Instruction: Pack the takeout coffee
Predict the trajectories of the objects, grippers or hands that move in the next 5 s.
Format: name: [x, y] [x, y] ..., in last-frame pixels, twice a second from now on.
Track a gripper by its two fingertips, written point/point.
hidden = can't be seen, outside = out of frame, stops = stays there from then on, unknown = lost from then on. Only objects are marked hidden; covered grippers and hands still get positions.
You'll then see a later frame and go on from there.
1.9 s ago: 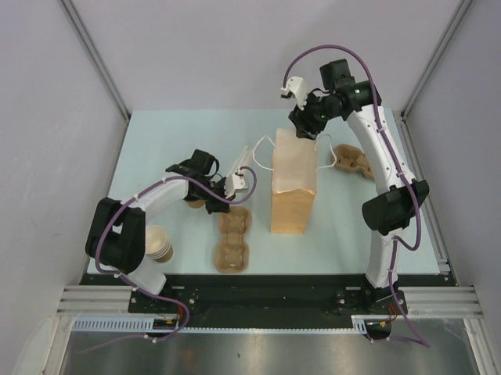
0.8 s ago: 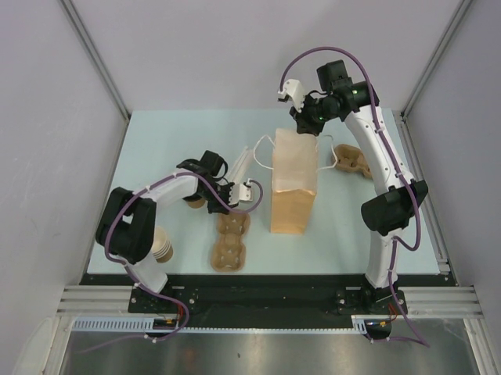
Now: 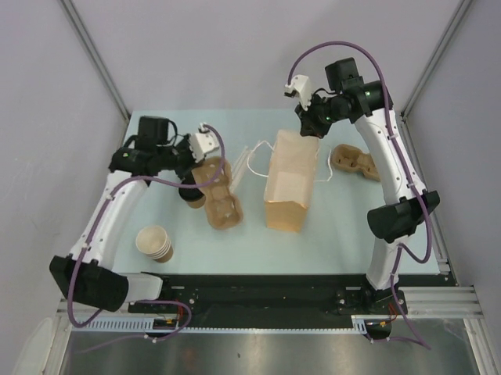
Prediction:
brown paper bag: [290, 180] [287, 179] [287, 178] [293, 178] [292, 179] [283, 181] [273, 180] [270, 184] [270, 188] [276, 193] [277, 195]
brown pulp cup carrier: [218, 193] [208, 109] [224, 113] [229, 117] [232, 120] [264, 147] [275, 163] [274, 170] [268, 168] [273, 197] [278, 200]
robot's left gripper: [203, 163]/[203, 163] [171, 83]/[171, 83] [190, 86]/[190, 86] [194, 91]/[194, 91] [195, 90]/[195, 90] [235, 114]/[235, 114] [253, 137]/[253, 137] [254, 146]/[254, 146] [250, 143]/[250, 143] [265, 186]/[265, 186] [267, 181]/[267, 181]
robot's right gripper: [301, 134]/[301, 134] [300, 137]/[300, 137] [297, 140]/[298, 139] [305, 136]/[310, 128] [309, 137]/[310, 134] [290, 139]/[290, 139] [286, 144]/[286, 144] [282, 148]/[282, 148] [283, 149]/[283, 149] [283, 156]/[283, 156] [283, 157]/[283, 157]

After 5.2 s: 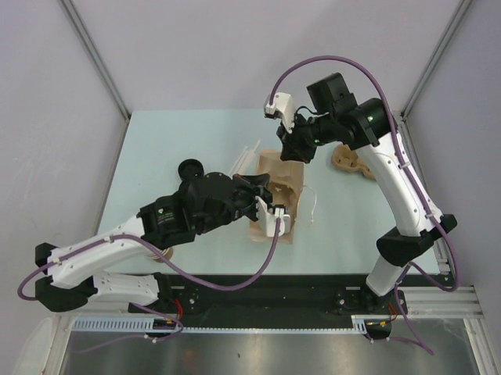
brown paper bag: [277, 196] [274, 192] [273, 186] stops
brown pulp cup carrier: [279, 199] [276, 187] [273, 188] [272, 189] [271, 188] [270, 188] [271, 187] [270, 189] [271, 192] stops
robot's left gripper: [269, 177]/[269, 177] [269, 160]/[269, 160] [269, 159]/[269, 159] [270, 161]/[270, 161] [266, 168]/[266, 168] [267, 157]/[268, 166] [268, 148]/[270, 159] [268, 159]/[269, 172] [269, 163]/[269, 171] [270, 165]/[270, 165] [272, 170]/[272, 170]
robot's right gripper: [281, 158]/[281, 158] [281, 154]/[281, 154] [280, 150]/[280, 150] [281, 147]/[281, 147] [280, 146]/[280, 146] [280, 146]/[280, 146] [279, 145]/[279, 145] [278, 146]/[278, 146] [276, 147]/[276, 147] stops

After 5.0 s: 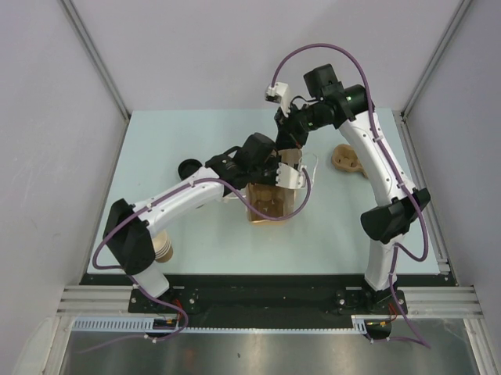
brown paper bag: [273, 182] [269, 186] [269, 189] [270, 187] [276, 190] [281, 193] stops
brown pulp cup carrier: [270, 193] [266, 195] [263, 196] [271, 189] hidden [283, 202] stops
robot's left gripper: [272, 169]/[272, 169] [272, 171]/[271, 175] [272, 147]/[272, 161] [257, 132]/[262, 154] [193, 137]/[216, 154] [175, 175]/[201, 182] [177, 185]/[201, 189] stops
robot's right gripper: [274, 149]/[274, 149] [276, 150]/[276, 150] [281, 149]/[281, 149] [292, 153]/[292, 153] [316, 162]/[316, 162] [317, 166]/[318, 166] [316, 168]/[320, 168] [314, 169]/[321, 167] [312, 169]/[324, 167] [312, 166]/[327, 162] [312, 153]/[328, 145]

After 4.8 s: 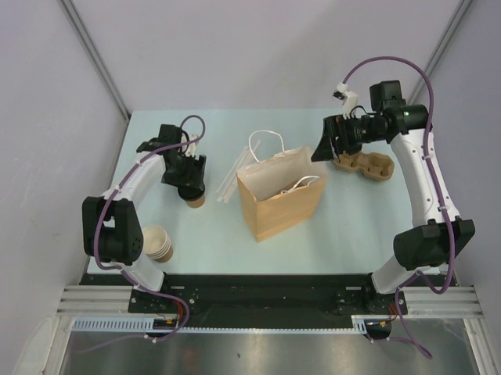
coffee cup with black lid: [193, 194] [191, 197] [191, 197] [192, 197] [192, 197] [191, 198] [190, 198] [190, 198] [192, 192] [199, 171] [234, 158]
robot's left gripper: [180, 186]/[202, 188] [179, 188]/[200, 192] [180, 187]/[200, 194] [180, 187]/[202, 194] [178, 187]/[201, 194] [175, 189]/[198, 194] [176, 189]/[199, 194] [178, 190]/[198, 194] [179, 188]/[199, 194] [183, 170]/[201, 179] [205, 131]/[218, 156]
robot's right gripper: [312, 159]/[328, 153] [309, 153]/[325, 144] [305, 155]/[321, 146] [305, 156]/[320, 146] [305, 156]/[320, 146] [305, 155]/[321, 146] [305, 155]/[321, 145] [305, 152]/[321, 141] [297, 149]/[312, 133] [287, 156]/[300, 135] [303, 152]/[319, 137]

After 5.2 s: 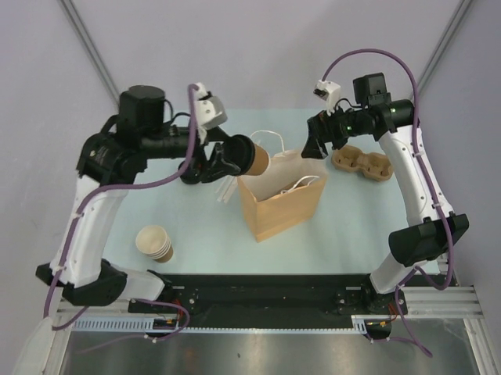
brown paper bag: [282, 193] [282, 193] [282, 193] [278, 195] [273, 196] [272, 197] [271, 197] [267, 190] [266, 198] [261, 200] [257, 202]
brown pulp cup carrier: [283, 202] [283, 202] [283, 202] hidden [273, 206] [273, 206] [273, 205] [273, 194] [270, 200] [266, 201] [263, 202]
coffee cup with black lid: [247, 157] [273, 166] [276, 177] [270, 179] [266, 182] [264, 188] [260, 193] [257, 188] [254, 203] [248, 201] [243, 199]
robot's left gripper: [231, 140]/[240, 167] [263, 151]/[273, 173] [272, 165]/[282, 187] [264, 168]/[275, 189] [258, 168]/[268, 189] [258, 175]/[267, 197] [253, 183]/[262, 204] [248, 173]/[259, 196] [245, 188]/[254, 213] [243, 185]/[254, 209] [237, 185]/[249, 208]
robot's right gripper: [303, 155]/[319, 141] [304, 162]/[318, 151] [307, 164]/[314, 159] [311, 169]/[311, 169] [307, 183]/[315, 172] [288, 163]/[299, 145] [278, 170]/[280, 166] [283, 161]/[283, 161] [278, 179]/[278, 179] [273, 187]/[273, 187] [271, 189]/[271, 189]

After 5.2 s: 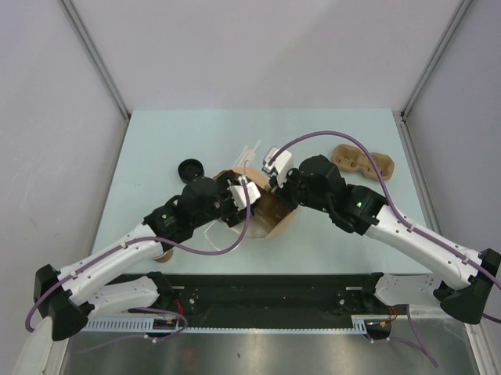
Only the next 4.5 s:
brown paper bag: [256, 203] [256, 205] [256, 206] [258, 203] [261, 198] [267, 191] [272, 187] stops
coffee cup with black lid: [241, 198] [241, 198] [240, 195] [244, 194] [250, 192] hidden hidden hidden hidden hidden
robot's left gripper: [237, 183]/[249, 206] [237, 185]/[249, 208] [236, 188]/[248, 210] [237, 185]/[249, 206] [241, 179]/[253, 199] [247, 171]/[259, 189] [254, 165]/[267, 183] stops
robot's right gripper: [269, 190]/[269, 190] [267, 193]/[267, 193] [267, 194]/[267, 194] [268, 190]/[268, 190] [272, 185]/[272, 185] [277, 175]/[277, 175] [285, 166]/[285, 166] [291, 160]/[291, 160] stops

